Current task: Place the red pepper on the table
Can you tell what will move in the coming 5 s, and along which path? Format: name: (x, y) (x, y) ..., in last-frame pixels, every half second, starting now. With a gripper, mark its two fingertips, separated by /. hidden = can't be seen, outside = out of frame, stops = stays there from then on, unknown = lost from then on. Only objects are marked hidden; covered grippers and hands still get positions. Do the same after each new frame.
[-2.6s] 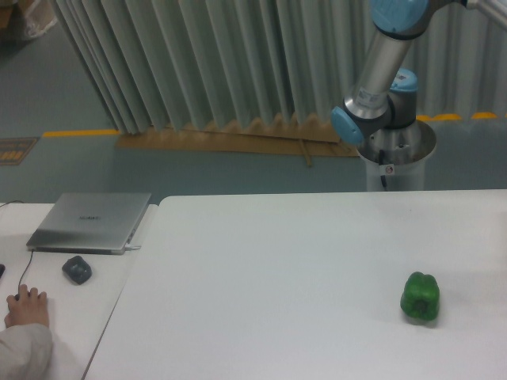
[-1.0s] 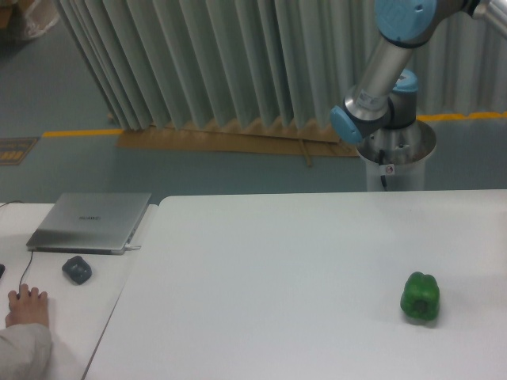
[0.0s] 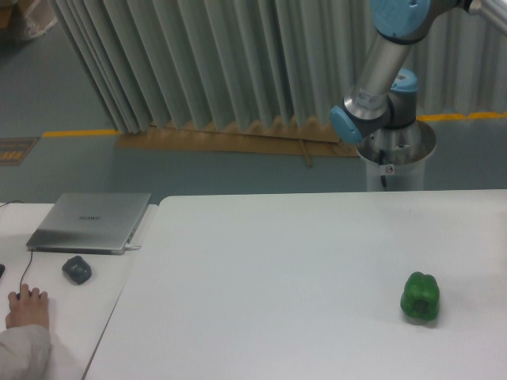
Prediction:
red bell pepper: hidden hidden hidden hidden hidden (499, 251) (491, 274) (495, 287) (494, 289) (496, 296) (497, 302)
gripper: outside outside outside outside outside (502, 264)/(493, 248) (495, 287)/(485, 272) (501, 299)/(492, 283) (501, 300)/(491, 285) (498, 311)/(489, 295) (504, 313)/(495, 298)

